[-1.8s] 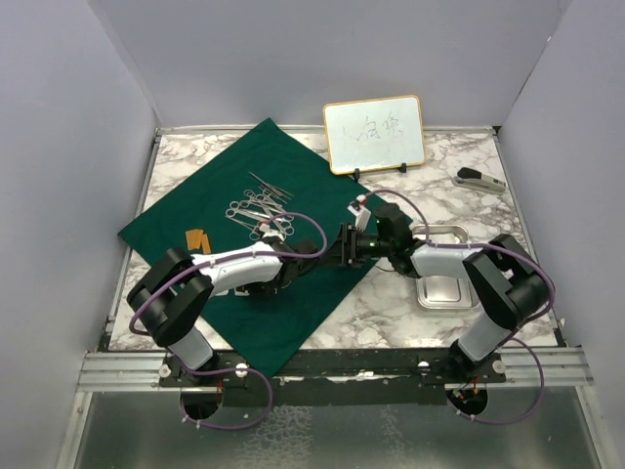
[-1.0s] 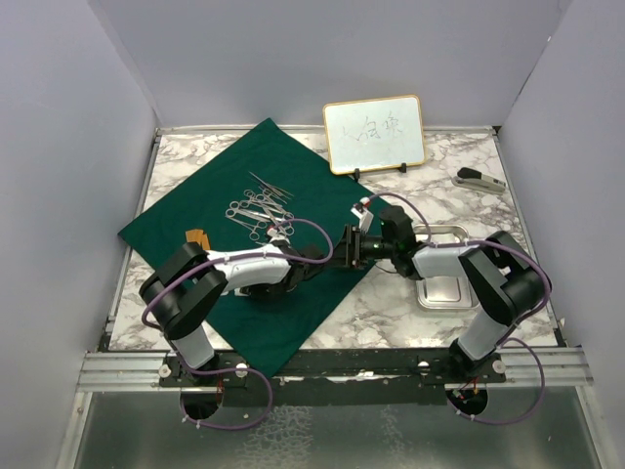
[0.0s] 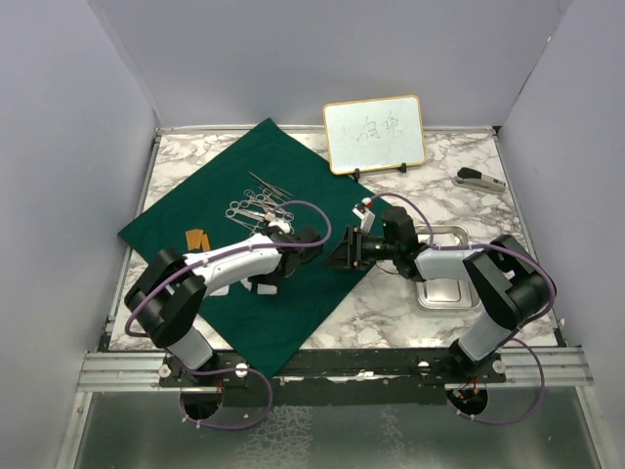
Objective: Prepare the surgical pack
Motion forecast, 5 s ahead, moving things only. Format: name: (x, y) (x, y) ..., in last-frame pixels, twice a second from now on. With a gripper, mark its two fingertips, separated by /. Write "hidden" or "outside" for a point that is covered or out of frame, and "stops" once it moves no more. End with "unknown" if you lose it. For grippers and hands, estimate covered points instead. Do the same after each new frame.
robot's left gripper: (251, 278)/(251, 278) (261, 267)/(261, 267) (266, 274)/(266, 274) (270, 281)/(270, 281) (272, 287)/(272, 287) (271, 289)/(272, 290) (270, 277)/(283, 282) (251, 276)/(265, 273) (254, 267)/(263, 264) stops
robot's right gripper: (322, 264)/(329, 266) (323, 264)/(330, 265) (323, 264)/(330, 265) (324, 266)/(331, 267) (324, 268)/(331, 269) (325, 269)/(332, 271) (325, 270)/(332, 271) (319, 274)/(325, 275) (277, 285)/(283, 289) (271, 285)/(276, 289) (270, 285)/(273, 289)

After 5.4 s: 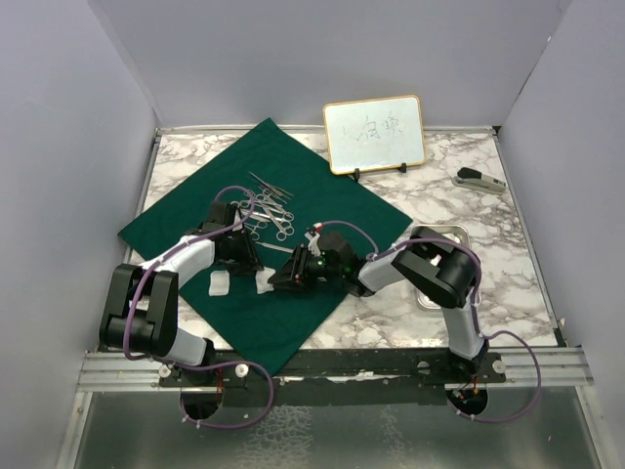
robot's right gripper: (269, 282)/(273, 285) (269, 282)/(275, 286) (270, 284)/(274, 288) (268, 282)/(273, 286) (274, 284)/(281, 283) (277, 272)/(276, 263) (266, 296)/(263, 289) (266, 289)/(263, 282) (265, 290)/(263, 284) (265, 291)/(263, 287) (264, 290)/(264, 289)

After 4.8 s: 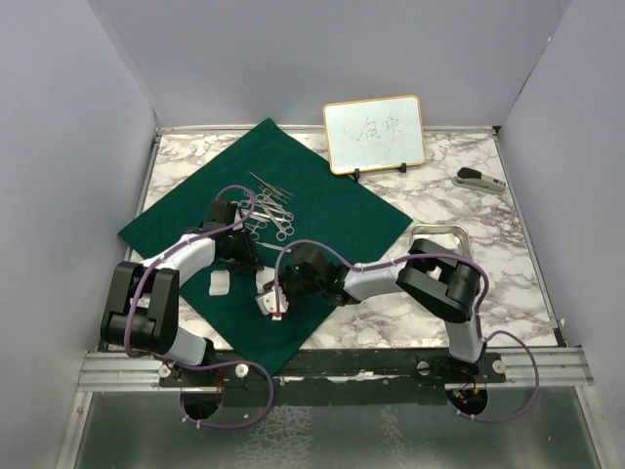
robot's left gripper: (256, 270)/(262, 267) (256, 270)/(262, 267) (253, 268)/(265, 264) (244, 249)/(262, 243) (242, 245)/(260, 240) stops
robot's right gripper: (264, 289)/(263, 288) (263, 293)/(262, 292) (267, 304)/(261, 287) (274, 296)/(283, 283) (280, 277)/(286, 278) (274, 278)/(279, 279) (276, 279)/(278, 280) (276, 276)/(277, 276) (272, 270)/(272, 270) stops

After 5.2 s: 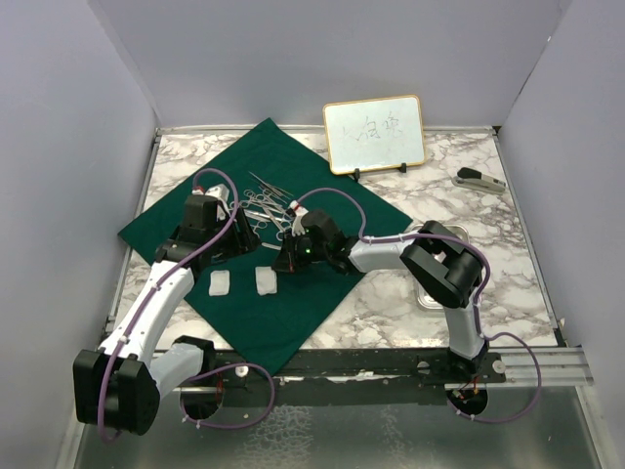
white gauze pad: (220, 283) (220, 283) (220, 283) (220, 283) (220, 283) (219, 283) (217, 282) (231, 284) (254, 287) (259, 282) (262, 280)
robot's left gripper: (240, 246)/(259, 241) (239, 241)/(258, 237) (227, 256)/(242, 254) (224, 270)/(232, 271) (225, 272)/(232, 272) (227, 272)/(228, 272) (222, 270)/(222, 270) (243, 274)/(243, 274) (257, 274)/(257, 274) (258, 268)/(258, 268) (262, 267)/(262, 267)
robot's right gripper: (272, 267)/(274, 267) (273, 269)/(276, 269) (291, 245)/(301, 240) (327, 238)/(340, 230) (330, 240)/(344, 233) stops

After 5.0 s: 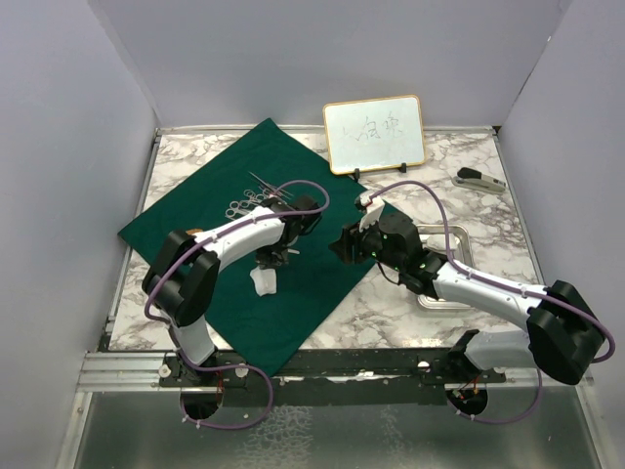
robot's left gripper: (262, 267)/(262, 267) (264, 266)/(264, 266) (271, 267)/(271, 267) (273, 267)/(273, 267) (273, 272)/(273, 272) (266, 264)/(282, 269) (272, 290)/(279, 293) stops

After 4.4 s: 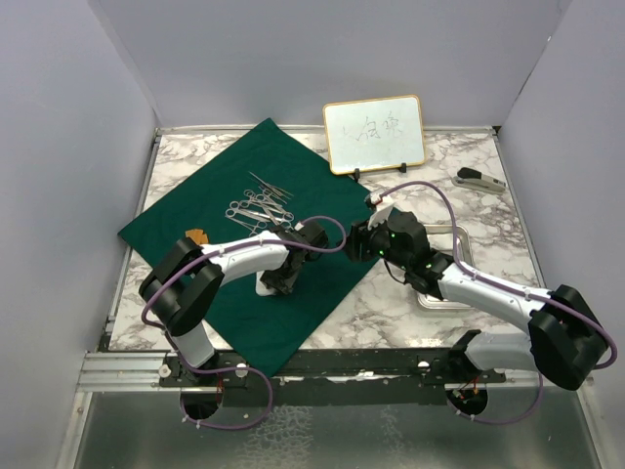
white gauze pad: (265, 281) (265, 281) (263, 281) (260, 279) (262, 279) (262, 279) (262, 279) (265, 281) (297, 263) (344, 250) (397, 243)
white gauze pad: (267, 280) (267, 280) (265, 280) (261, 279) (263, 279) (263, 279) (263, 279) (265, 281) (297, 263) (344, 250) (397, 243)
robot's left gripper: (270, 287)/(277, 291) (269, 287)/(277, 292) (268, 287)/(270, 288) (266, 281)/(267, 281) (269, 276)/(270, 276) (269, 279)/(269, 279) (268, 279)/(268, 279) (270, 278)/(271, 279) (250, 206)/(276, 210) (237, 174)/(266, 176) (237, 182)/(266, 185)
robot's right gripper: (338, 241)/(351, 235) (338, 242)/(351, 235) (338, 242)/(350, 236) (347, 242)/(360, 238) (301, 259)/(312, 263) (273, 262)/(284, 272) (265, 267)/(273, 273) (267, 273)/(268, 274) (288, 261)/(288, 261) (374, 210)/(375, 210) (433, 220)/(434, 221)

